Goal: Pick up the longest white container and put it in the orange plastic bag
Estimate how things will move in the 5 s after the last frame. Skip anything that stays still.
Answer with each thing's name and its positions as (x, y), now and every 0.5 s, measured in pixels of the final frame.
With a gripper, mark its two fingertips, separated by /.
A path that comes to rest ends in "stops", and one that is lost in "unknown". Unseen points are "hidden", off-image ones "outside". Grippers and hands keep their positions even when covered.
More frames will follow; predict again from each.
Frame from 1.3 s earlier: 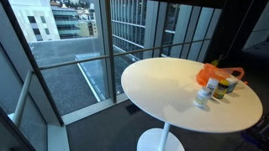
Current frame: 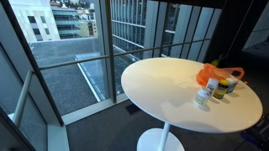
tall white container: (211, 88) (211, 88) (211, 88) (211, 88) (211, 88) (211, 88) (211, 88) (210, 84) (211, 75) (215, 62) (221, 55)
gripper: outside (258, 55)/(246, 61) (252, 59)/(240, 65) (242, 63)/(231, 69) (231, 69)/(222, 74) (223, 75)/(215, 79) (219, 79)/(212, 83) (216, 81)/(213, 82) (217, 69)/(213, 71) (222, 57)/(218, 57) (229, 50)/(225, 50)

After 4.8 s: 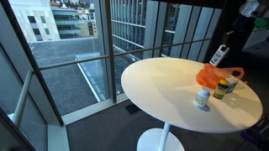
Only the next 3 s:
tall white container: (219, 55) (222, 58) (223, 66) (223, 73) (223, 77) stops
gripper: (227, 51)/(223, 51) (230, 54)/(226, 54) (231, 62)/(226, 62) (230, 70)/(225, 70) (230, 72)/(224, 72) (235, 66)/(223, 67) (244, 64)/(232, 67)

